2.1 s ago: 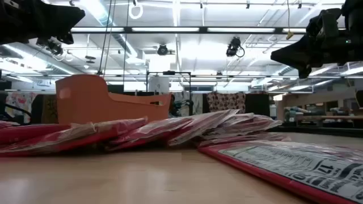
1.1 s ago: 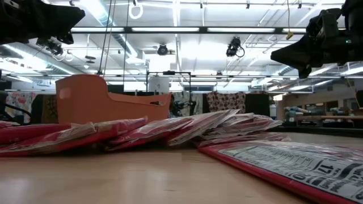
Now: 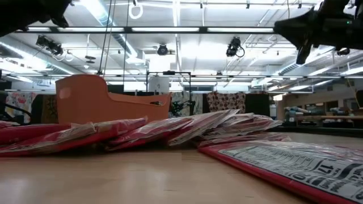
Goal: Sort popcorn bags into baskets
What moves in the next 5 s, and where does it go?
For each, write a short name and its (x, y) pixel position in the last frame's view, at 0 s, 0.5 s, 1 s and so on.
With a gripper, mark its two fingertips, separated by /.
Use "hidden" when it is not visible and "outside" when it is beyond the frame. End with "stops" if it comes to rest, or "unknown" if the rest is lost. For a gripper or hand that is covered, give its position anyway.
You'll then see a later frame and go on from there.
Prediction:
red popcorn bag: (241, 122) (241, 122) (241, 122) (241, 122) (237, 122) (219, 120) (212, 109) (202, 78) (153, 56) (135, 84) hidden
robot's left gripper: outside outside outside (87, 4)/(86, 1) (88, 5)/(87, 2) (89, 7)/(87, 4) (89, 7)/(88, 4) (89, 8)/(88, 6) (92, 15)/(91, 12) stops
robot's right gripper: (273, 24)/(272, 28) (246, 35)/(246, 39) (227, 82)/(228, 88) (244, 94)/(250, 111) (253, 105)/(258, 124) (243, 120)/(244, 122) (233, 95)/(233, 95) (203, 28)/(203, 28) (156, 10)/(156, 10) (130, 57)/(130, 57) (132, 63)/(136, 71)

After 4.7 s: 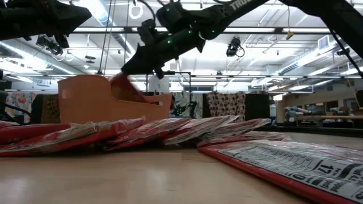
red popcorn bag: (74, 138) (74, 138) (74, 138) (74, 138) (74, 138) (74, 138) (71, 138) (78, 127) (103, 95) (128, 63) (121, 69)
red popcorn bag: (147, 134) (147, 134) (147, 134) (147, 134) (147, 134) (147, 134) (147, 135) (141, 136) (129, 137) (116, 138) (116, 138)
robot's left gripper: (92, 15)/(91, 12) (92, 16)/(91, 13) (93, 17)/(92, 14) (93, 20)/(92, 17) (95, 24)/(94, 21) stops
robot's right gripper: (122, 68)/(124, 71) (157, 73)/(157, 80) (167, 78)/(163, 82) (176, 79)/(163, 75) (130, 95)/(118, 83) (116, 119)/(100, 103) (122, 139)/(107, 125) (111, 134)/(110, 132) (128, 83)/(127, 82) (140, 61)/(140, 60) (129, 68)/(129, 68)

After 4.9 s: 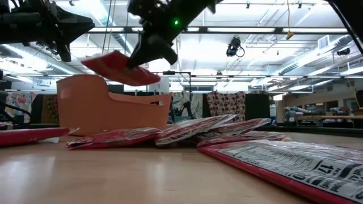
robot's right gripper: (129, 66)/(129, 65) (130, 87)/(131, 84) (127, 62)/(126, 60) (183, 99)/(178, 97) (215, 111)/(206, 106) (218, 116)/(205, 109) (232, 107)/(224, 104) (224, 102)/(225, 108) (222, 112)/(228, 124) (221, 114)/(229, 126) (217, 114)/(225, 125)

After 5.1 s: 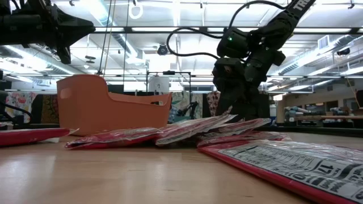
red popcorn bag: (233, 128) (231, 129) (229, 127) (224, 121) (199, 86) (161, 56) (132, 54) (134, 65) (138, 84) (135, 98) hidden
red popcorn bag: (194, 129) (185, 130) (182, 132) (179, 134) (178, 137) stops
red popcorn bag: (116, 138) (106, 139) (98, 139) (91, 139) stops
robot's right gripper: (217, 114)/(225, 126) (209, 126)/(217, 139) (211, 131)/(214, 136) (210, 116)/(210, 116) (203, 66)/(203, 66) (166, 49)/(166, 49) (138, 36)/(138, 36) (140, 40)/(140, 40) (140, 68)/(140, 67) (131, 86)/(130, 79) (131, 62)/(133, 56)

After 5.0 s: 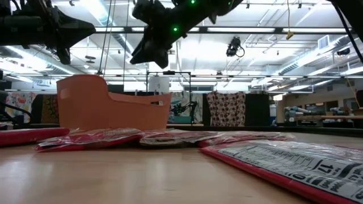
red popcorn bag: (178, 137) (178, 137) (178, 137) (177, 137) (177, 137) (175, 137) (170, 108) (156, 58) (146, 64) (137, 71) (127, 77)
robot's right gripper: (131, 62)/(133, 56) (141, 79)/(136, 76) (182, 103)/(171, 96) (193, 128)/(179, 116) (192, 149)/(180, 134) (188, 145)/(187, 143) (178, 85)/(178, 85) (169, 26)/(169, 26) (160, 27)/(160, 27) (154, 56)/(154, 56) (132, 52)/(132, 53)

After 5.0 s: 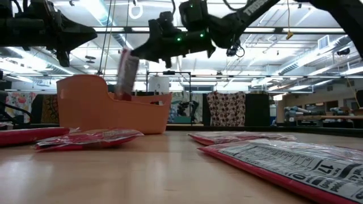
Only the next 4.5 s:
robot's left gripper: (97, 36)/(97, 32) (97, 36)/(97, 32) (95, 29)/(94, 25) (82, 5)/(79, 0) outside (129, 10)/(128, 5) (99, 16)/(96, 12) outside outside outside
robot's right gripper: (132, 52)/(132, 53) (130, 66)/(133, 69) (152, 73)/(155, 73) (175, 81)/(175, 79) (208, 49)/(208, 50) (223, 50)/(222, 51) (225, 54)/(224, 54) (226, 56)/(225, 56) (223, 55)/(222, 55) (219, 49)/(217, 50)

